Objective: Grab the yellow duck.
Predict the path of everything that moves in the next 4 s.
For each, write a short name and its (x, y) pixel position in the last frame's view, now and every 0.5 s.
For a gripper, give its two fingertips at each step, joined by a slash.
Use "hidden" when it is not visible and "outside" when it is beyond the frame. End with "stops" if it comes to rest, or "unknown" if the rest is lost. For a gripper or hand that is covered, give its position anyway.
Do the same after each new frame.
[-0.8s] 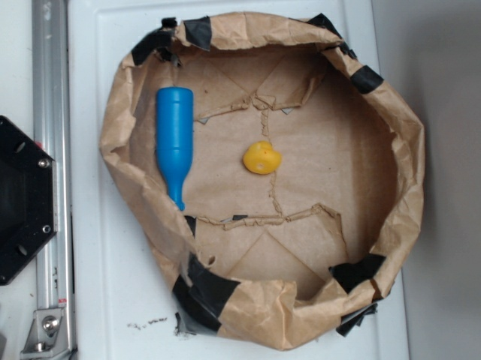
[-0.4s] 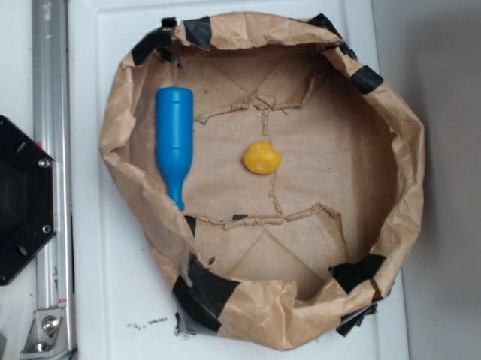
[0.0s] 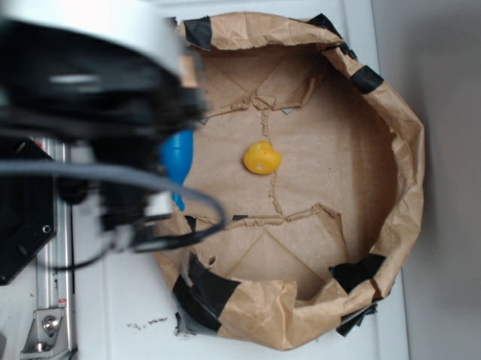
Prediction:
black robot gripper: (124, 101)/(120, 184) (194, 112)/(187, 181) (263, 122)/(254, 178) (264, 128)/(255, 180) (265, 133)/(257, 178) (266, 139)/(258, 174) (262, 140)/(255, 171) (249, 135)/(245, 168) (242, 131)/(239, 166)

